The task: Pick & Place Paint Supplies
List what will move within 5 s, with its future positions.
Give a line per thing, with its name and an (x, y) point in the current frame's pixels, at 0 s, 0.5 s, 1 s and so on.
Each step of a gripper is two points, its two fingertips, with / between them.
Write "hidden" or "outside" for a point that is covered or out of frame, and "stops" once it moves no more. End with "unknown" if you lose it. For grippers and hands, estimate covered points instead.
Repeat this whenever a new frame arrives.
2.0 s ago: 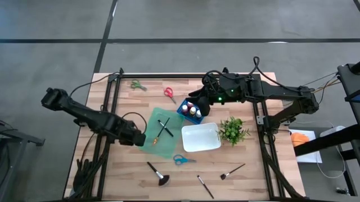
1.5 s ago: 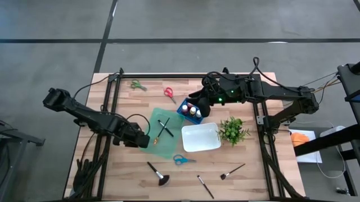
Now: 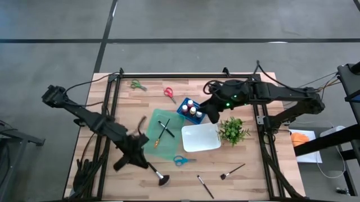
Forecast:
black fan brush: (158, 173) hidden hidden hidden hidden hidden hidden hidden (163, 134) (165, 138) (165, 138)
robot's left gripper: (148, 168)/(147, 169) (154, 183)/(153, 186) (162, 180)/(159, 186) (163, 182)/(160, 186) (163, 182)/(161, 185) (161, 184)/(161, 184) (165, 173)/(165, 173) (175, 122)/(175, 122) (168, 126)/(168, 126) (171, 123)/(176, 127) (162, 115)/(164, 120)
robot's right gripper: (197, 110)/(200, 106) (203, 110)/(205, 106) (207, 115)/(208, 109) (207, 115)/(208, 110) (207, 115)/(208, 110) (207, 115)/(208, 110) (207, 116)/(208, 110) (208, 116)/(209, 110) (211, 122)/(212, 116) (213, 130)/(215, 125) (205, 154)/(208, 149)

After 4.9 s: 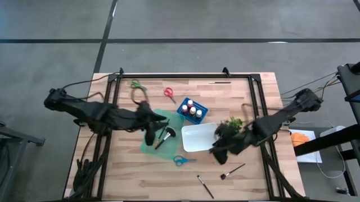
black small-tipped brush: (206, 187) (206, 187) (206, 187) (206, 187) (206, 187) (205, 188) (193, 187) (172, 161) (167, 142) (169, 139) (165, 142)
robot's left gripper: (167, 118)/(169, 123) (155, 120)/(155, 125) (153, 127)/(152, 133) (151, 130)/(151, 137) (151, 130)/(151, 136) (151, 130)/(151, 136) (150, 133)/(149, 139) (143, 142)/(141, 149) (139, 148)/(136, 155) stops
robot's right gripper: (209, 150)/(212, 146) (199, 167)/(204, 163) (198, 178)/(203, 173) (197, 178)/(202, 174) (196, 179)/(200, 175) (197, 177)/(197, 177) (188, 179)/(188, 179) (161, 143)/(161, 143) (164, 125)/(164, 125) (163, 128)/(163, 128) (160, 128)/(164, 125)

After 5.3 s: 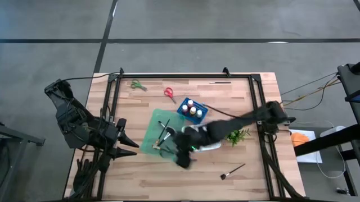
robot's right gripper: (175, 154)/(177, 148) (223, 185)/(222, 179) (224, 181)/(223, 175) (225, 179)/(223, 173) (224, 180)/(222, 174) (222, 181)/(221, 176) (222, 178)/(222, 178) (220, 178)/(220, 178) (227, 178)/(227, 178) (229, 179)/(229, 174) (229, 179)/(228, 174)

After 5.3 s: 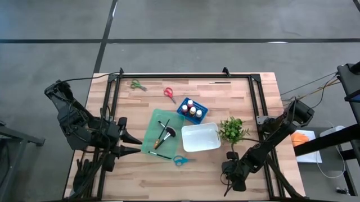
black flat-headed brush: hidden hidden (242, 181) (232, 183) (205, 165) (175, 141) (158, 138) (158, 136) (157, 136) (154, 140) (154, 140)
robot's left gripper: (142, 144)/(141, 151) (142, 144)/(141, 151) (142, 144)/(141, 151) (142, 144)/(141, 151) (142, 143)/(141, 151) (142, 144)/(141, 151) (142, 144)/(141, 151) (142, 143)/(141, 150) (142, 143)/(141, 150) (143, 140)/(142, 147) (146, 127)/(146, 133)
robot's right gripper: (229, 180)/(228, 174) (228, 179)/(228, 173) (228, 178)/(228, 178) (217, 182)/(217, 182) (185, 158)/(185, 158) (164, 124)/(164, 124) (152, 130)/(152, 129) (156, 127)/(156, 127) (160, 121)/(162, 117) (202, 87)/(205, 83) (208, 79)/(208, 74)

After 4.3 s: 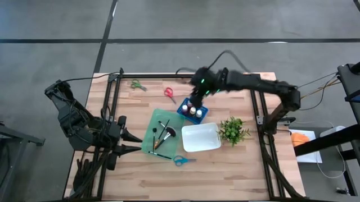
robot's left gripper: (143, 142)/(141, 149) (144, 132)/(144, 139) (147, 121)/(148, 128) (145, 114)/(146, 121) (144, 112)/(145, 119) stops
robot's right gripper: (190, 95)/(192, 91) (208, 80)/(209, 75) (208, 79)/(209, 76) (208, 82)/(209, 79) (212, 86)/(213, 83) (209, 86)/(209, 83) (207, 85)/(207, 82) (208, 84)/(207, 80) (209, 86)/(209, 82) (211, 85)/(211, 85) (206, 78)/(206, 78)

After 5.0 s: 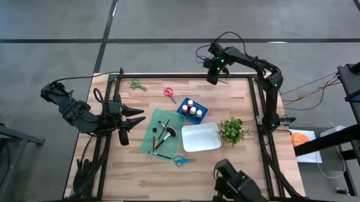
thin black detail brush: (218, 80) (191, 92) (168, 106) (160, 121) (162, 125) (163, 129) (164, 132) stops
robot's left gripper: (144, 111)/(146, 117) (143, 108)/(145, 114) (143, 107)/(145, 113) (144, 109)/(145, 115) (144, 112)/(146, 118) (145, 114)/(146, 120) (145, 114)/(146, 121) (143, 87)/(147, 92) (139, 60)/(143, 61) (142, 71)/(147, 70) (138, 80)/(142, 79)
robot's right gripper: (206, 78)/(206, 78) (191, 86)/(191, 86) (163, 104)/(163, 104) (157, 122)/(157, 122) (159, 124)/(158, 124) (159, 123)/(159, 123) (158, 123)/(158, 117) (172, 130)/(172, 123) (177, 118)/(176, 111) (181, 109)/(181, 101) (182, 109)/(183, 102)

